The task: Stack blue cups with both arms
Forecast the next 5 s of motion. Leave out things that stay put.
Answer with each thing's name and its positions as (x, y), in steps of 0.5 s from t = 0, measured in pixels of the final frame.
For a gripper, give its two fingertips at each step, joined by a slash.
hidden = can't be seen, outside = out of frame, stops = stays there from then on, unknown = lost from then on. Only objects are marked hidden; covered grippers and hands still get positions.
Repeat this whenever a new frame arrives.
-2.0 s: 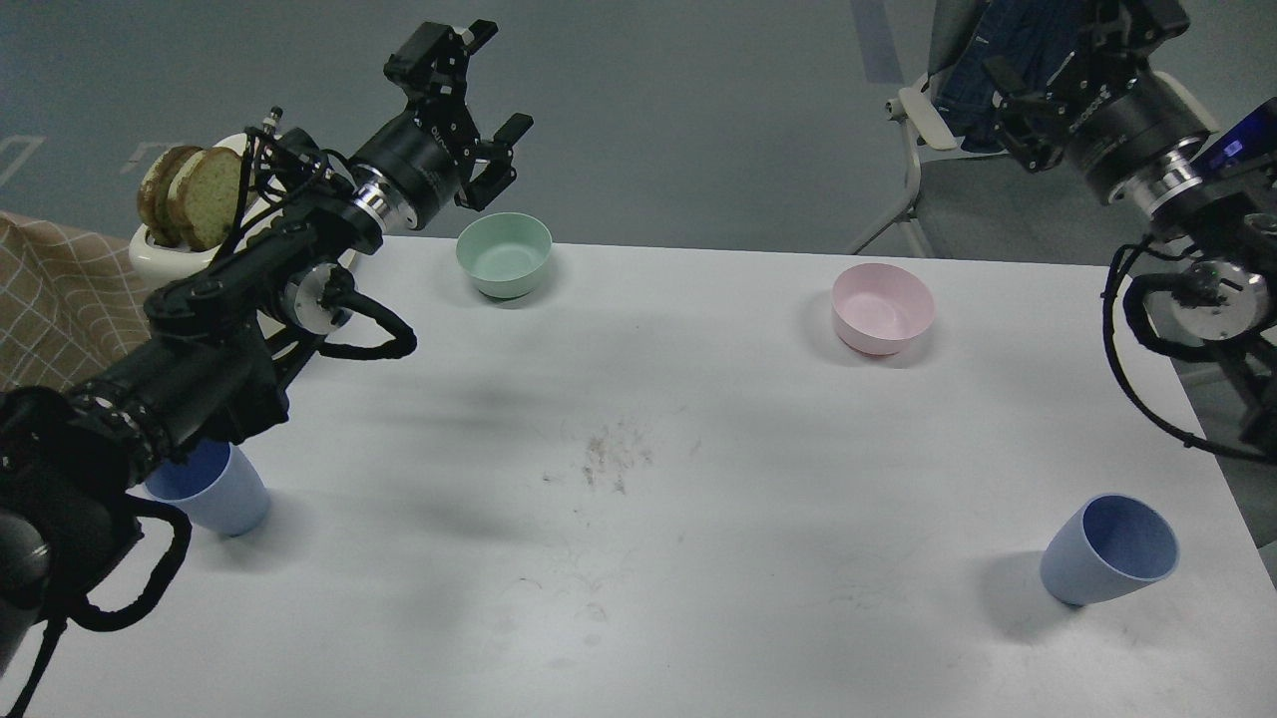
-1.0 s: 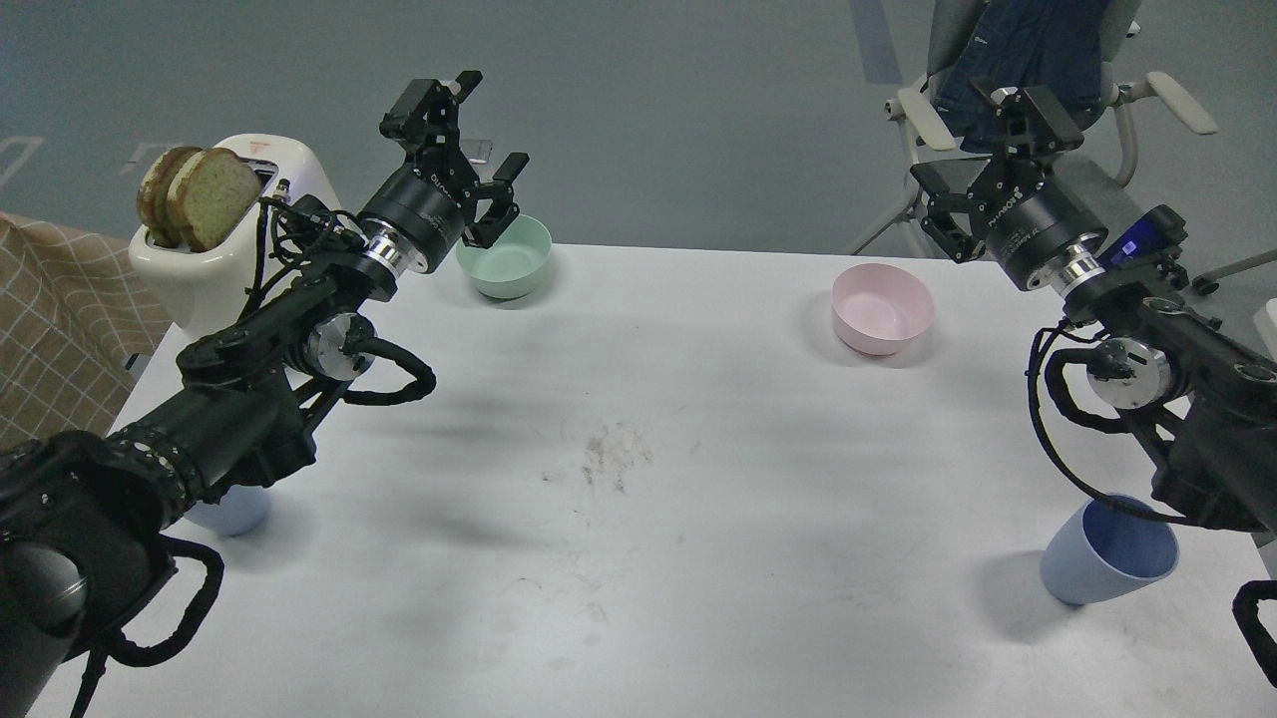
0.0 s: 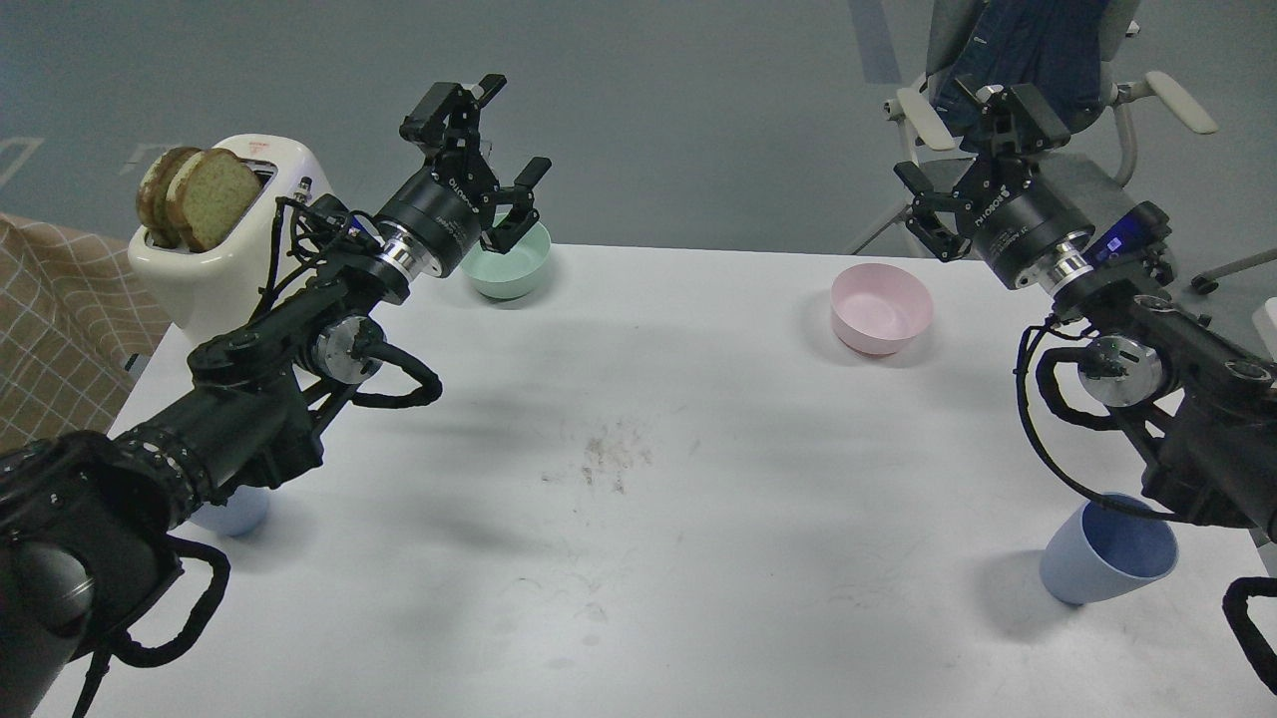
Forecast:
blue cup: (208, 481) (208, 481) (208, 481) (208, 481) (208, 481) (208, 481) (208, 478) (232, 418) (480, 291) (629, 363) (634, 412)
robot's left gripper: (499, 83)/(542, 158) (499, 82)/(542, 158) (427, 21)/(424, 89) (194, 333)/(121, 306) (156, 420)/(81, 406) (184, 440)/(119, 429) (162, 453)/(162, 453) (176, 408)/(176, 408) (441, 254)/(441, 254) (615, 328)/(615, 328) (630, 371)/(630, 371)
robot's right gripper: (958, 78)/(902, 158) (942, 81)/(887, 160) (949, 81)/(894, 160) (947, 82)/(891, 161) (922, 92)/(873, 172) (928, 94)/(879, 174) (926, 96)/(878, 176) (930, 93)/(881, 173) outside/(882, 73) outside outside

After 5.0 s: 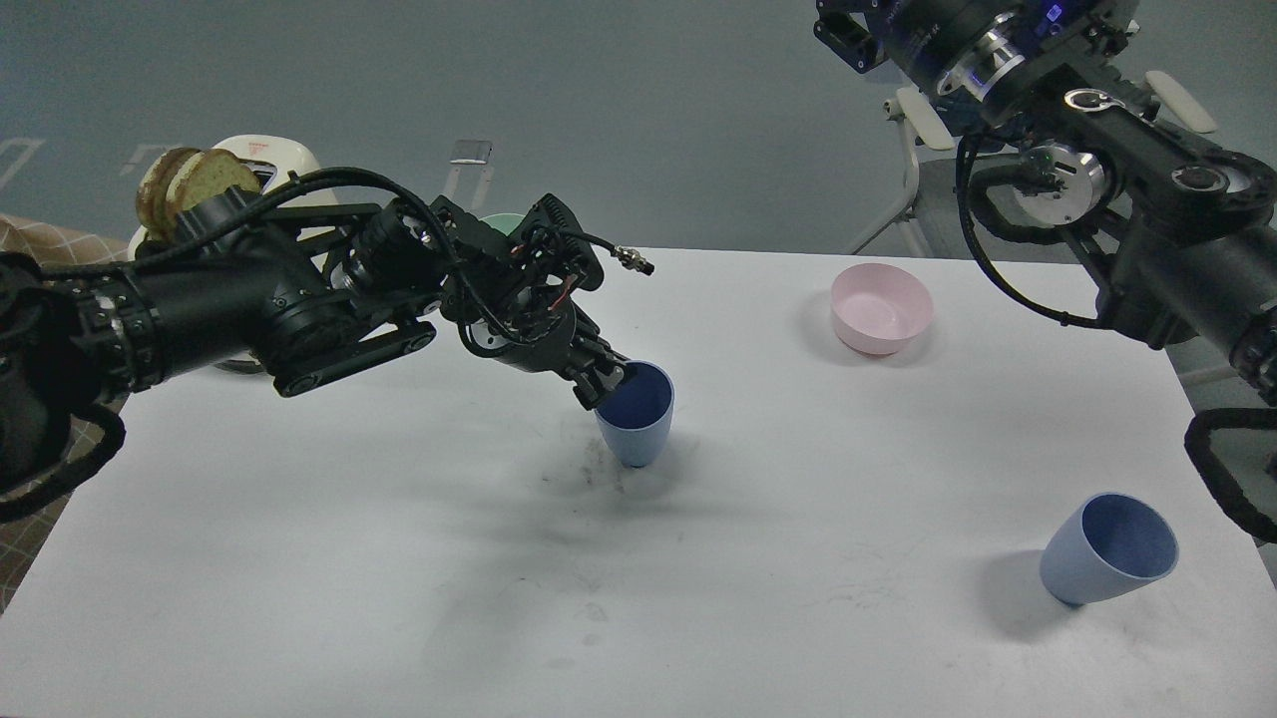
blue cup: (1107, 548) (1107, 548) (1107, 548) (1107, 548) (1107, 548) (1107, 548) (1107, 546) (1105, 535) (1001, 334) (746, 320) (662, 350)
robot's left gripper: (629, 372)/(629, 372) (635, 392)/(600, 332) (649, 89)/(592, 100) (604, 50)/(576, 115) (638, 80)/(608, 142) (637, 81)/(607, 143) (631, 71)/(603, 135) (629, 71)/(601, 135) (618, 67)/(591, 132) (583, 52)/(558, 118) (575, 48)/(550, 114)
robot's right gripper: outside outside (914, 38)/(931, 108) (1168, 425)/(1245, 408) (1202, 507)/outside (1143, 527)/(1198, 512) (1141, 533)/(1150, 530) (1140, 521)/(1140, 521) (1046, 312)/(1046, 312) (754, 281)/(754, 281) (678, 320)/(678, 320)

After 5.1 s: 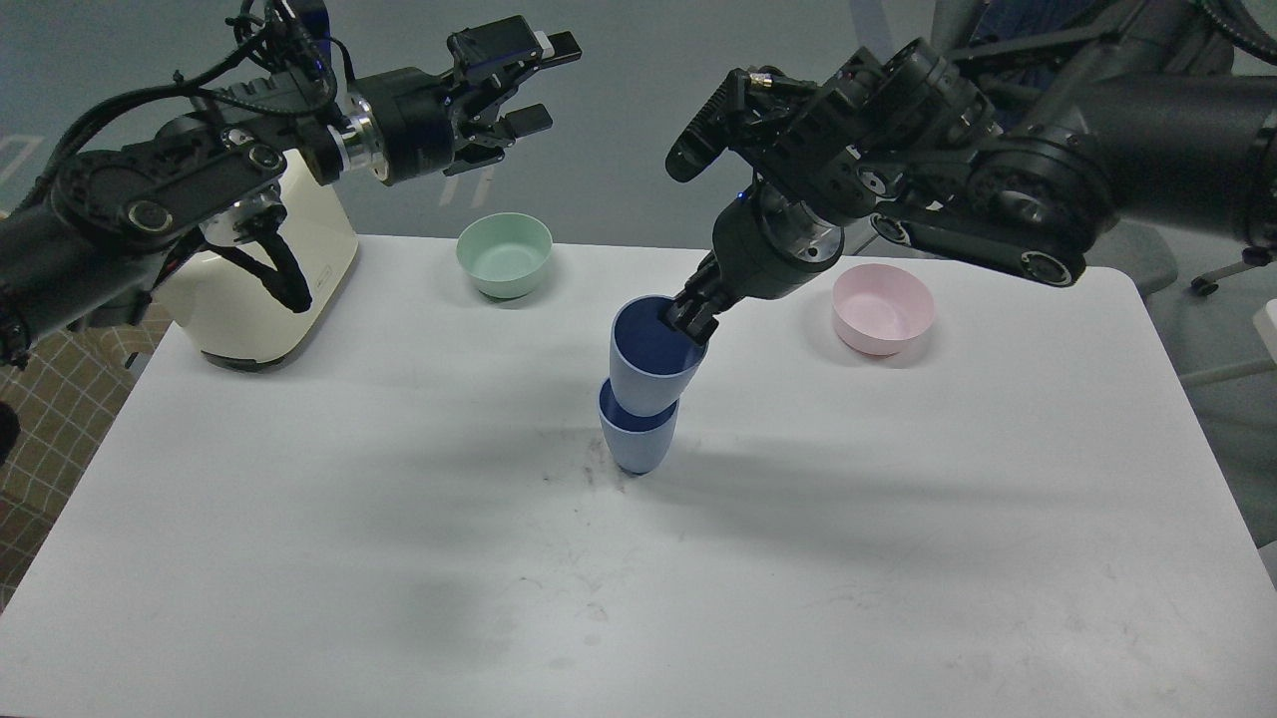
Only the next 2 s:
blue cup: (654, 355) (632, 373) (620, 383) (629, 376) (638, 379)
robot's left gripper: (572, 47)/(547, 113) (565, 44)/(541, 111) (564, 44)/(541, 111) (518, 24)/(503, 96) (466, 52)/(481, 131)
robot's right gripper: (672, 323)/(672, 323) (662, 338)/(670, 327) (645, 346)/(690, 292) (731, 54)/(801, 62) outside/(872, 45)

